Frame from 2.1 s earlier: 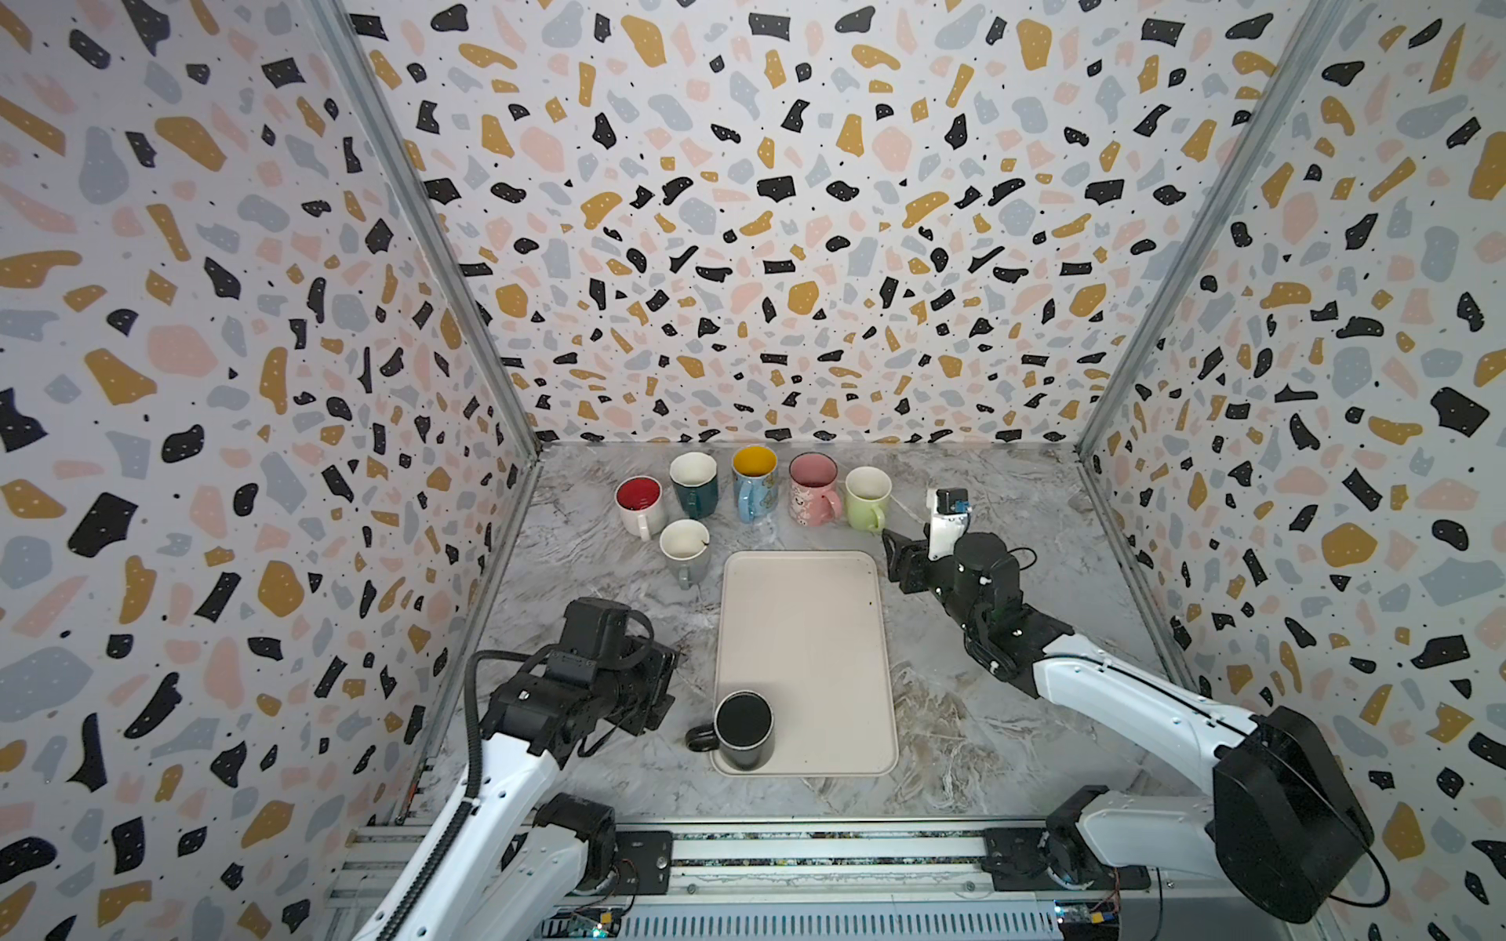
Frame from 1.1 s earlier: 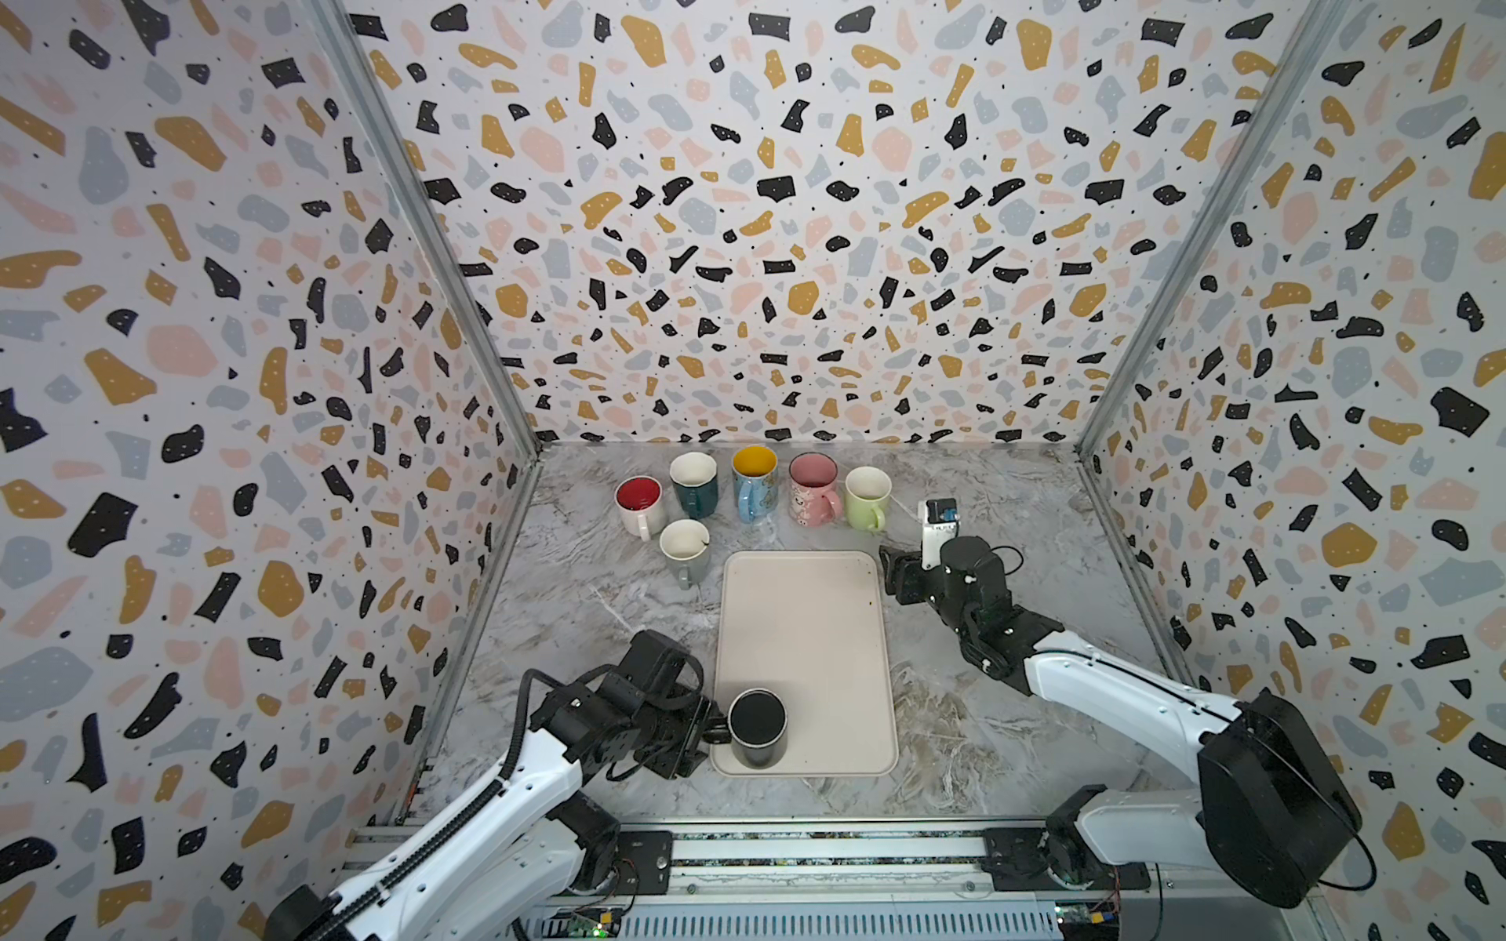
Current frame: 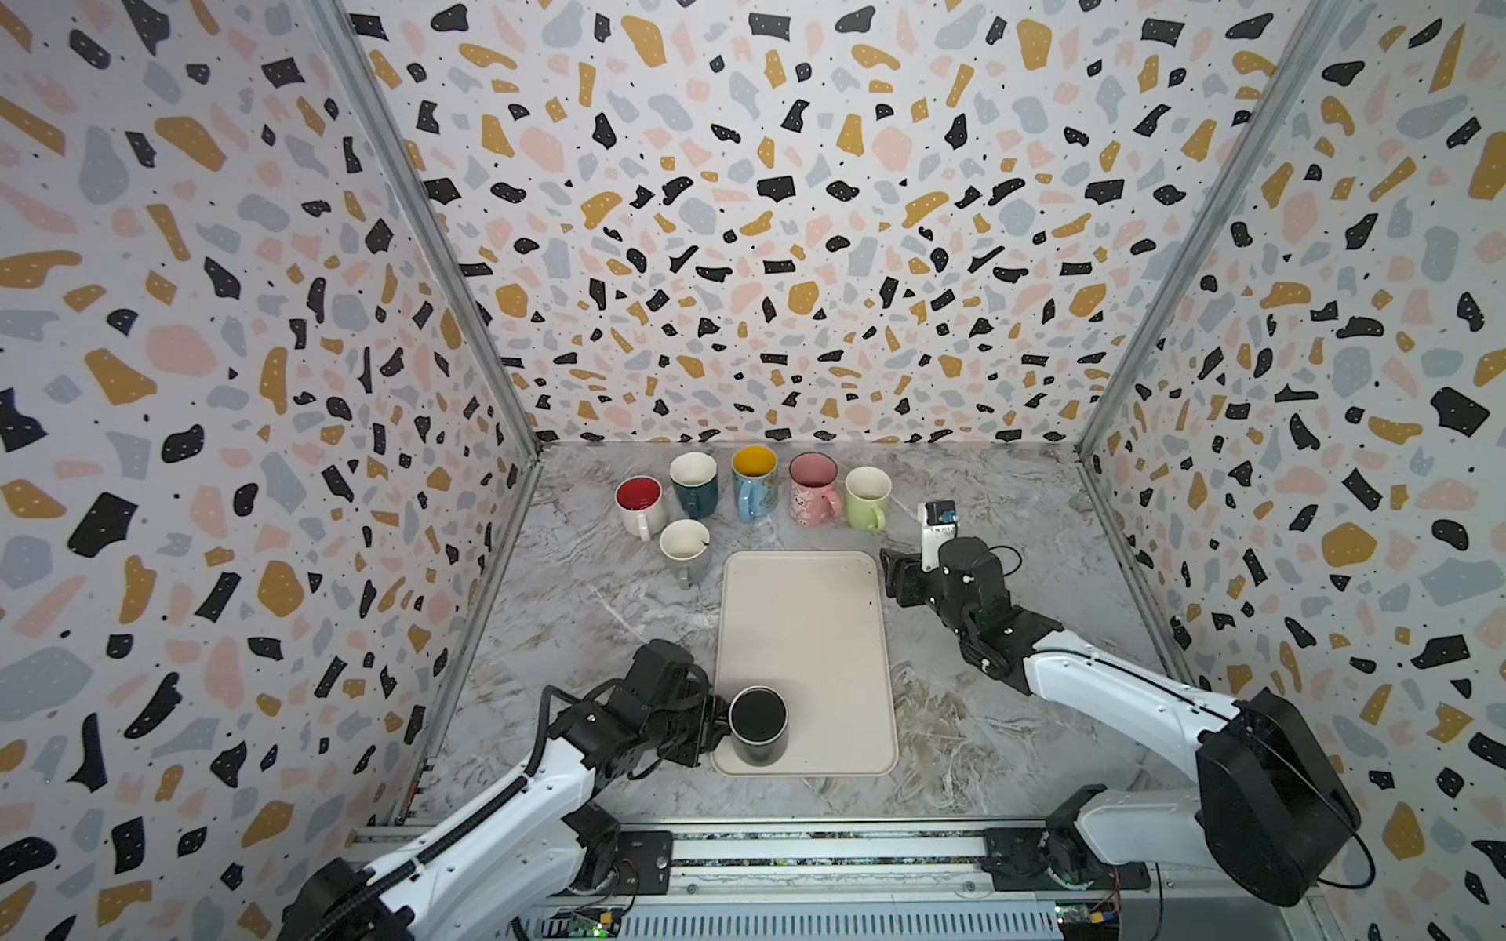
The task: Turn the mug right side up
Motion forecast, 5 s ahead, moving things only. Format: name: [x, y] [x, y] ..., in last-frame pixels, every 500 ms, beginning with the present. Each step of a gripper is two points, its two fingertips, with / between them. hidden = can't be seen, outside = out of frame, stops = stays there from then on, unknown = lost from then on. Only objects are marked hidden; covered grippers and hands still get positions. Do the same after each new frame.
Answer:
black mug: [755, 725] [759, 727] [758, 704] [751, 660] [743, 612] [734, 565] [762, 583] [765, 579] [773, 585] stops
robot's left gripper: [734, 719]/[736, 701] [742, 705]/[743, 696] [742, 685]/[743, 676] [741, 595]/[746, 590] [737, 564]/[744, 561] [736, 540]/[744, 540] [766, 567]/[773, 570] [786, 572]/[793, 576] [805, 592]/[810, 596] [819, 596]/[823, 601] [822, 592]/[825, 596]
robot's right gripper: [883, 552]/[922, 548] [884, 554]/[922, 550] [884, 557]/[922, 552] [885, 556]/[923, 551] [884, 543]/[919, 538] [867, 526]/[899, 518] [851, 530]/[879, 520] [836, 544]/[856, 535] [829, 544]/[845, 534] [814, 580]/[829, 572] [811, 588]/[823, 584]

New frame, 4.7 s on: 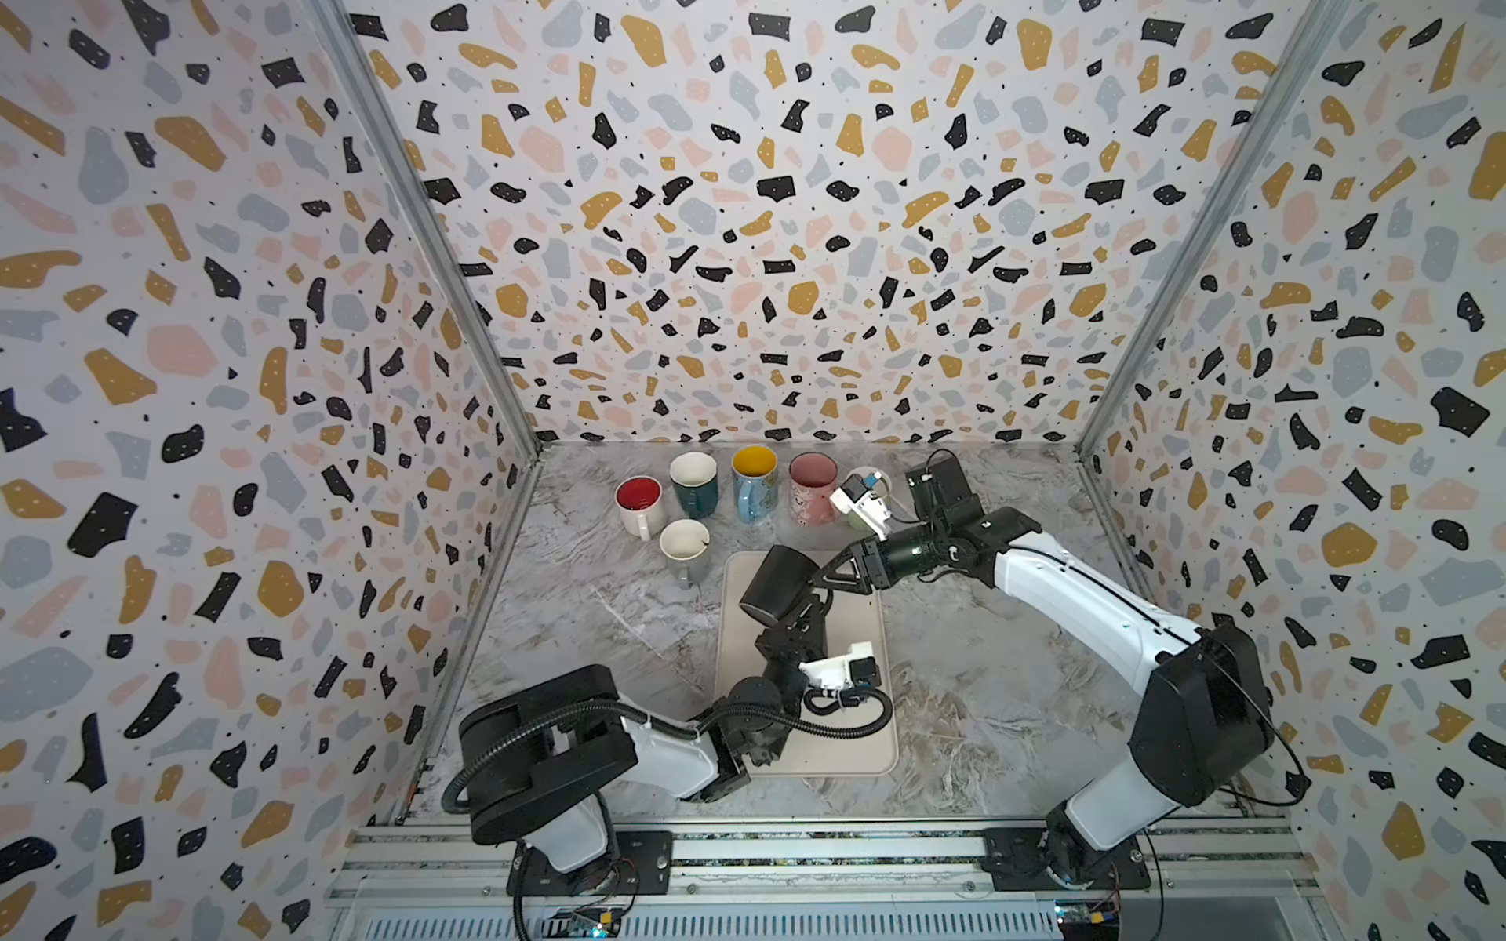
black mug: [781, 586] [781, 582] [781, 583] [781, 585] [781, 586] [781, 588] [784, 582] [802, 568] [836, 559] [854, 557] [877, 551]
robot's left gripper: [820, 596]/[823, 601] [821, 592]/[824, 597] [824, 597]/[825, 601] [824, 601]/[826, 605] [823, 600]/[825, 604] [821, 595]/[824, 606] [814, 589]/[820, 605] [806, 585]/[815, 603] [742, 547]/[778, 560] [705, 523]/[749, 531] [668, 494]/[714, 495]
robot's right gripper: [813, 581]/[826, 575] [811, 589]/[819, 587] [814, 592]/[817, 593] [814, 595]/[817, 597] [814, 593]/[817, 595] [815, 594]/[818, 596] [817, 589]/[820, 591] [834, 571]/[837, 573] [864, 555]/[868, 558] [878, 553]/[883, 555] [894, 548]/[900, 549]

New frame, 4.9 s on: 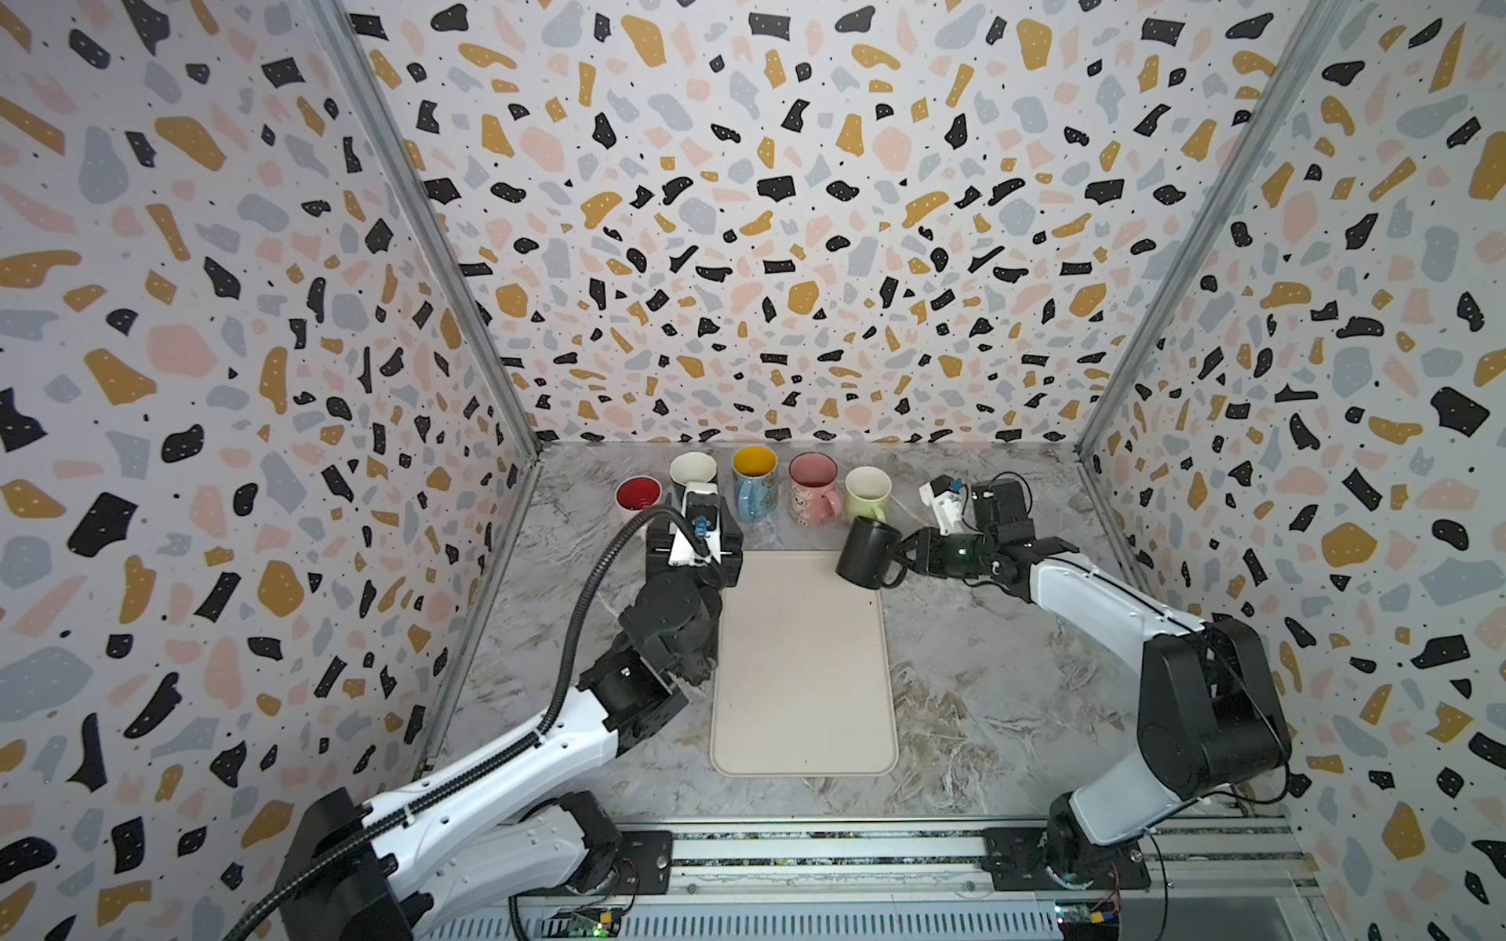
black mug: [871, 553] [904, 543] [933, 539] [935, 533] [929, 522] stops
robot's left gripper: [674, 496]/[719, 498] [663, 488]/[706, 488] [668, 492]/[709, 492] [669, 494]/[709, 494] [668, 495]/[708, 494] [667, 495]/[706, 493] [665, 495]/[705, 493] [610, 499]/[670, 488] [532, 592]/[591, 563] [544, 621]/[603, 595] [550, 598]/[610, 575]
robot's right gripper: [889, 551]/[896, 553] [915, 543]/[923, 543] [942, 542]/[951, 542] [940, 540]/[949, 539] [931, 527]/[940, 526] [929, 523]/[937, 522] [928, 531]/[938, 530] [925, 527]/[952, 525] [950, 531]/[1005, 526] [972, 569]/[1028, 565] [973, 586]/[1029, 580]

